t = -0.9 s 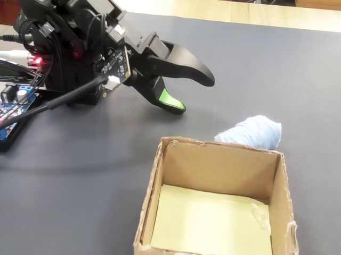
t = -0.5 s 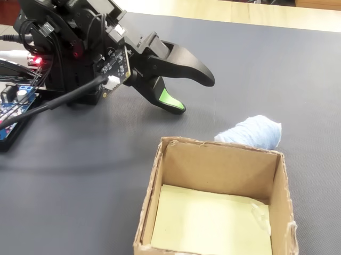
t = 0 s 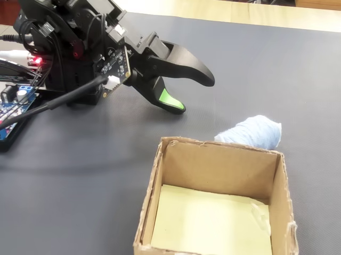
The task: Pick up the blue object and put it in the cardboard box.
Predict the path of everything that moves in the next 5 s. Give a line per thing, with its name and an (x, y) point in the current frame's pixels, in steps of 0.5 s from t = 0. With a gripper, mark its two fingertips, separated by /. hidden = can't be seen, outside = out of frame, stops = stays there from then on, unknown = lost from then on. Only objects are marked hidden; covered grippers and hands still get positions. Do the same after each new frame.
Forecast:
light blue yarn spool: (249, 137) (249, 137) (249, 137) (249, 137) (249, 137) (249, 137) (251, 138) (251, 137) (266, 100) (229, 122) (213, 194)
gripper: (207, 92)/(185, 107) (207, 92)/(185, 108) (207, 93)/(185, 107) (210, 93)/(191, 104) (246, 77)/(222, 87) (267, 114)/(238, 113) (267, 149)/(239, 141) (262, 146)/(245, 143) (287, 95)/(270, 104) (243, 119)/(233, 129) (245, 120)/(228, 137)

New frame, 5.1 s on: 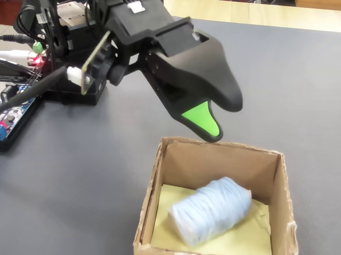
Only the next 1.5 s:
gripper: (247, 118)/(229, 135) (266, 49)/(244, 75) (230, 73)/(210, 91) (210, 89)/(190, 104)

